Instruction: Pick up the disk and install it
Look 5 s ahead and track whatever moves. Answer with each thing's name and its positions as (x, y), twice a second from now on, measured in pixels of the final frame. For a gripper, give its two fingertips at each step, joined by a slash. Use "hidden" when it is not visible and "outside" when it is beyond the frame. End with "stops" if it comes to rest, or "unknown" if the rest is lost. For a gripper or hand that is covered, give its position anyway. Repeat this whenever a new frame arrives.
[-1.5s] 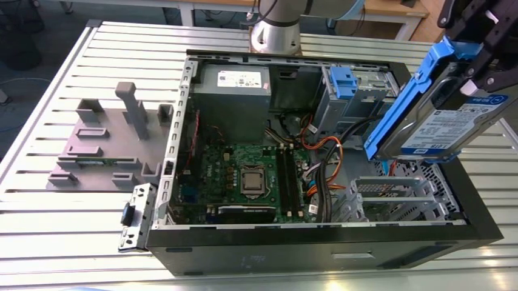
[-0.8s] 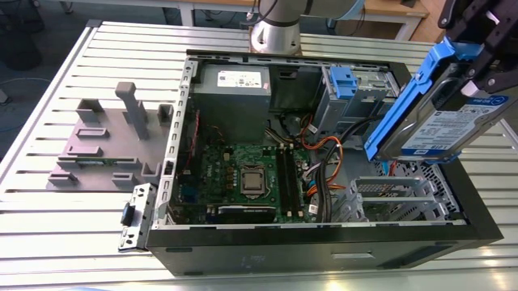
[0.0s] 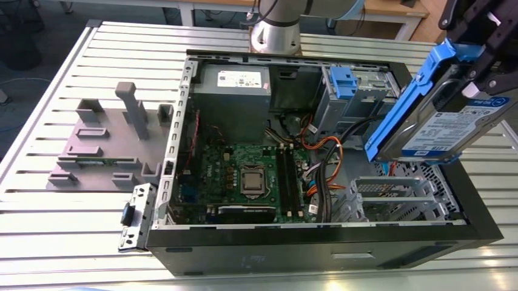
hard disk in blue caddy: (446, 111) (446, 112) (447, 114) (447, 115) (448, 117) (450, 119) (452, 120) (455, 124) (456, 128) (456, 132) (455, 134)
gripper: (431, 83)/(443, 104) (431, 84)/(443, 105) (432, 86)/(444, 107) (432, 88)/(444, 109) (433, 90)/(445, 111) (436, 91)/(448, 113) (439, 94)/(451, 115) (441, 98)/(453, 120) (441, 103)/(454, 125) (442, 106)/(454, 129) (441, 109)/(453, 132)

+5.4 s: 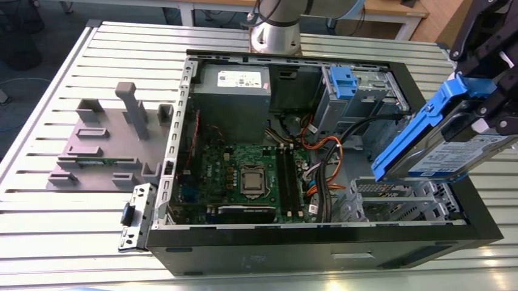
hard disk in blue caddy: (454, 136) (453, 138) (453, 140) (453, 140) (453, 140) (450, 142) (448, 145) (446, 147) (443, 149) (440, 151) (437, 153)
gripper: (440, 111)/(452, 134) (439, 114)/(451, 137) (439, 115)/(451, 138) (439, 115)/(451, 138) (439, 115)/(451, 138) (438, 117)/(449, 140) (435, 120)/(446, 143) (432, 124)/(443, 146) (429, 127)/(439, 149) (426, 130)/(436, 152) (423, 131)/(432, 152)

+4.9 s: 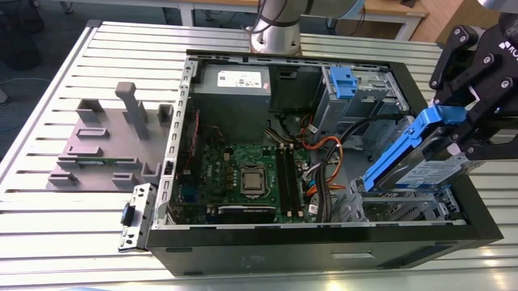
hard disk in blue caddy: (438, 153) (435, 153) (433, 154) (431, 156) (428, 156) (426, 157) (424, 157) (422, 159) (421, 160) stops
gripper: (423, 131)/(433, 153) (420, 131)/(430, 153) (419, 134)/(428, 155) (417, 135)/(426, 155) (414, 135)/(423, 155) (412, 137)/(421, 157) (410, 139)/(419, 159) (408, 141)/(417, 161) (407, 143)/(415, 163) stops

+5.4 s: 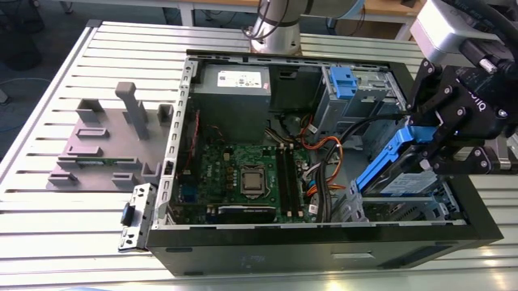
hard disk in blue caddy: (417, 164) (416, 165) (416, 165) (415, 166) (415, 166) (411, 171) (387, 195) (378, 205) stops
gripper: (403, 148)/(411, 167) (403, 148)/(410, 168) (402, 149)/(410, 168) (402, 149)/(409, 169) (401, 150)/(409, 169) (401, 147)/(410, 171) (400, 145)/(411, 174) (401, 148)/(409, 170) (403, 156)/(406, 163) stops

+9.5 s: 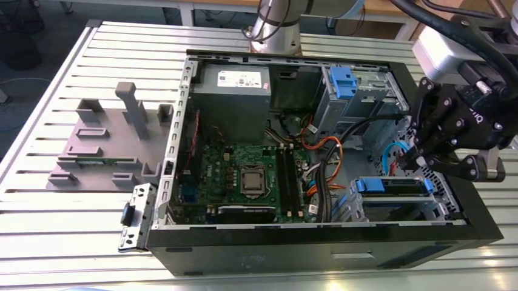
gripper: (409, 164)/(409, 164) (410, 164)/(410, 164) (411, 164)/(411, 165) (414, 165)/(414, 166) (415, 165)/(415, 166) (416, 166)/(416, 166) (418, 166)/(418, 166) (420, 166)/(421, 167) (422, 167)/(422, 167) (424, 168)/(424, 168) (426, 168)/(427, 169)

